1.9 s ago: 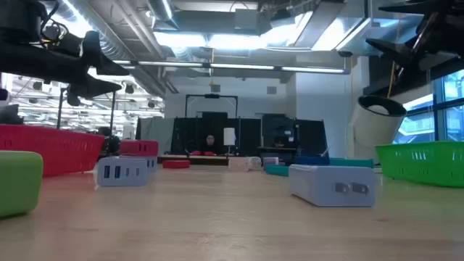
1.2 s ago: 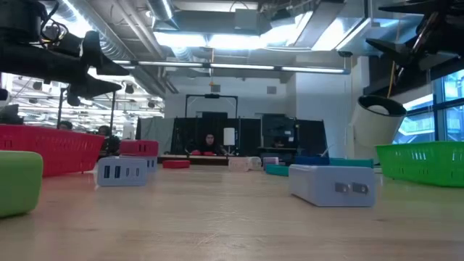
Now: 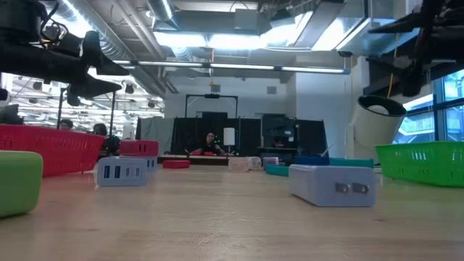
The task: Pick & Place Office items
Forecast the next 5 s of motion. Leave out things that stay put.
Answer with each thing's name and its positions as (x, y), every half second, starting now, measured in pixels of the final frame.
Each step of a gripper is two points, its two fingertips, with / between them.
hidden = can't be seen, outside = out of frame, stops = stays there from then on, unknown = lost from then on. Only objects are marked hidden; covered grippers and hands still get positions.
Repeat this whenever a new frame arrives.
robot's left gripper: (123, 89)/(131, 76) (121, 89)/(129, 76) (113, 84)/(121, 67) (118, 77)/(124, 60) (127, 57)/(129, 39) (162, 44)/(167, 28) (176, 92)/(186, 82) (170, 130)/(187, 124) (167, 155)/(184, 154) (166, 166)/(184, 168) (169, 166)/(178, 167)
robot's right gripper: (368, 34)/(366, 60) (368, 49)/(372, 71) (371, 60)/(380, 77) (369, 56)/(377, 74) (369, 51)/(374, 72) (363, 18)/(367, 39) (334, 6)/(343, 22) (314, 22)/(326, 33) (309, 25)/(320, 36) (309, 29)/(321, 39) (309, 32)/(321, 41)

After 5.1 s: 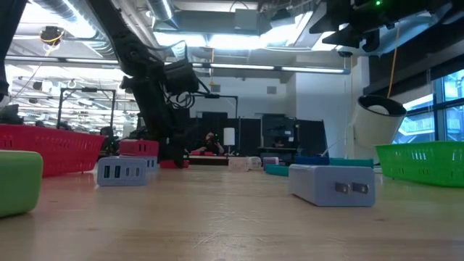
small red flat case: (174, 164) (225, 92) (220, 78) (214, 64) (151, 62) (60, 102) (41, 123) (56, 126) hidden hidden hidden
robot's left gripper: (170, 166)/(179, 167) (228, 96)/(233, 88) outside (245, 29)/(245, 15) (151, 76)/(156, 57) (51, 111)/(60, 104) (43, 133)/(53, 129) (51, 134)/(63, 128) (80, 112)/(88, 100) (133, 78)/(141, 72) (137, 72)/(145, 68)
robot's right gripper: (309, 32)/(321, 41) (309, 32)/(321, 42) (309, 32)/(321, 42) (309, 32)/(321, 42) (309, 39)/(322, 47) (308, 49)/(322, 57) (302, 64)/(316, 70) (297, 63)/(310, 70) (291, 61)/(302, 69) (310, 96)/(319, 105) (318, 130)/(328, 138)

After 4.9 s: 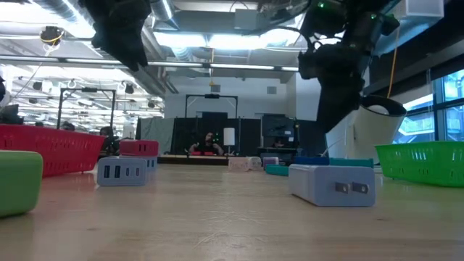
long teal flat case: (351, 163) (351, 163) (351, 163) (351, 163) (342, 148) (290, 82) (265, 26) (262, 7) (256, 6) (246, 6) (237, 5)
robot's left gripper: (137, 72)/(145, 68) (137, 72)/(145, 68) (137, 72)/(145, 68) (138, 71)/(146, 68) (138, 71)/(146, 68) (145, 66)/(155, 63) (173, 40)/(185, 33) (219, 5)/(230, 2) outside (241, 8)/(252, 3) (238, 14)/(245, 14)
robot's right gripper: (319, 124)/(324, 133) (328, 152)/(338, 155) (338, 169)/(343, 169) (339, 169)/(342, 169) (336, 157)/(340, 159) (277, 80)/(284, 87) outside/(258, 13) outside/(261, 9) outside/(262, 7) outside/(243, 6) outside/(237, 7)

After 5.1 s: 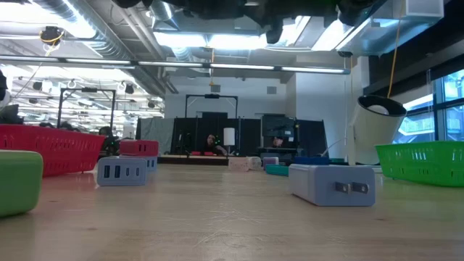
long teal flat case: (235, 5) (236, 6) (236, 6) (235, 6) (234, 7) (206, 27) (119, 68) (36, 121) hidden hidden hidden
robot's left gripper: (238, 14)/(244, 14) (236, 16)/(242, 15) (240, 15)/(243, 14) (240, 14)/(243, 13) (235, 21)/(239, 20) (230, 48)/(233, 43) (65, 76)/(70, 72) (16, 128)/(24, 130) (20, 129)/(38, 132) (79, 94)/(94, 92) (125, 74)/(134, 70)
robot's right gripper: outside/(237, 8) outside/(237, 11) outside/(236, 15) outside/(242, 20) outside/(263, 28) (279, 22)/(284, 48) (283, 29)/(286, 52) (284, 30)/(286, 52) (285, 32)/(288, 54) (285, 73)/(298, 90) (277, 132)/(301, 144)

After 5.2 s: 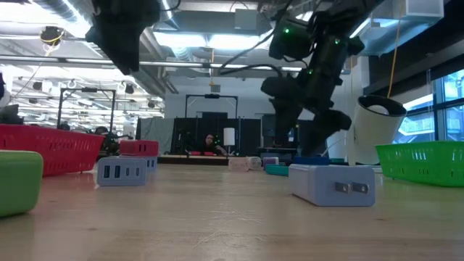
teal flat case: (281, 170) (281, 170) (281, 170) (283, 169) (273, 117) (263, 49) (261, 29) (263, 40) (268, 53) (271, 57) (271, 57)
robot's left gripper: (127, 76)/(135, 73) (132, 79)/(137, 78) (133, 79)/(137, 79) (135, 78)/(139, 79) (160, 72)/(166, 70) (207, 39)/(215, 31) (223, 23)/(235, 2) (243, 42)/(257, 18) (262, 60)/(275, 35) (263, 57)/(271, 43) (264, 56)/(267, 50)
robot's right gripper: (278, 147)/(304, 156) (272, 153)/(297, 159) (274, 173)/(298, 174) (280, 174)/(291, 174) (267, 118)/(276, 123) (257, 36)/(263, 43) (257, 27)/(261, 29) (262, 54)/(265, 53) (266, 56)/(268, 56) (269, 58)/(271, 57) (269, 58)/(272, 57)

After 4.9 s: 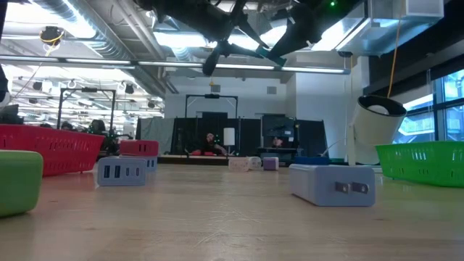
teal flat case: (271, 57) (272, 55) (269, 50) (203, 52) (111, 71) (58, 95) (48, 114) (40, 129) hidden hidden hidden
robot's left gripper: (264, 56)/(267, 50) (264, 55)/(268, 49) (261, 56)/(265, 49) (218, 52)/(222, 46) (86, 66)/(92, 64) (73, 95)/(75, 95) (42, 121)/(46, 122) (33, 110)/(41, 111) (88, 72)/(96, 70) (97, 70)/(106, 68) (97, 70)/(106, 68)
robot's right gripper: (269, 58)/(271, 57) (267, 57)/(270, 57) (298, 47)/(298, 51) (320, 47)/(323, 52) (310, 82)/(319, 84) (299, 86)/(309, 89) (298, 85)/(310, 90) (300, 96)/(313, 102) (302, 136)/(318, 138) (303, 155)/(318, 154) (300, 162)/(316, 161)

